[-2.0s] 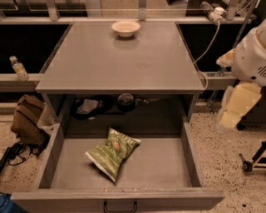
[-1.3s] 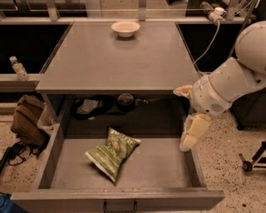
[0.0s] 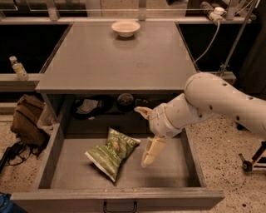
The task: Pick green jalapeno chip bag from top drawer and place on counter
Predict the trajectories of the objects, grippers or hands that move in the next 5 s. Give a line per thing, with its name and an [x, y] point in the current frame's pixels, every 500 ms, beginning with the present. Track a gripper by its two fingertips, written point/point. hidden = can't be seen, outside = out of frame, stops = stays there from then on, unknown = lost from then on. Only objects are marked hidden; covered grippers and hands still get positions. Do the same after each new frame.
green jalapeno chip bag: [113, 153] [113, 153] [113, 153] [113, 153] [113, 155] [113, 156] [112, 154] [112, 152] [113, 144] [115, 133] [117, 123]
robot gripper: [135, 109]/[144, 166] [130, 110]/[139, 166] [114, 113]/[125, 166] [101, 118]/[115, 168] [98, 123]/[113, 172] [98, 127]/[112, 173] [98, 134]/[110, 170] [99, 141]/[107, 167] [101, 137]/[107, 159] [104, 128]/[109, 149] [107, 119]/[111, 139]

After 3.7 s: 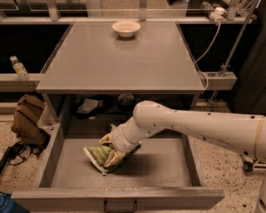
green jalapeno chip bag: [111, 151] [114, 140] [116, 130] [116, 115] [113, 93] [111, 76] [111, 69] [114, 61] [120, 59] [123, 61] [123, 61]
robot gripper: [99, 143]/[106, 166] [102, 134]/[108, 156] [105, 125]/[110, 145] [105, 112]/[110, 132] [101, 91]/[108, 111] [98, 74]/[107, 94] [97, 67]/[107, 88] [100, 59]/[110, 80] [107, 58]/[115, 76] [111, 59]/[118, 76] [111, 58]/[117, 75]

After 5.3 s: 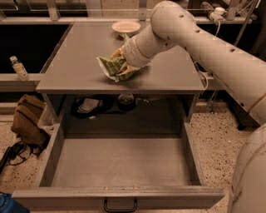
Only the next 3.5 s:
green jalapeno chip bag: [123, 60] [121, 63] [119, 67] [120, 69] [124, 72] [129, 74] stops
robot gripper: [111, 57]/[117, 75] [108, 51]/[119, 77] [106, 45]/[120, 80] [109, 36]/[127, 76] [125, 20]/[144, 60] [140, 5]/[161, 44] [167, 0]/[184, 39] [189, 0]/[202, 39]

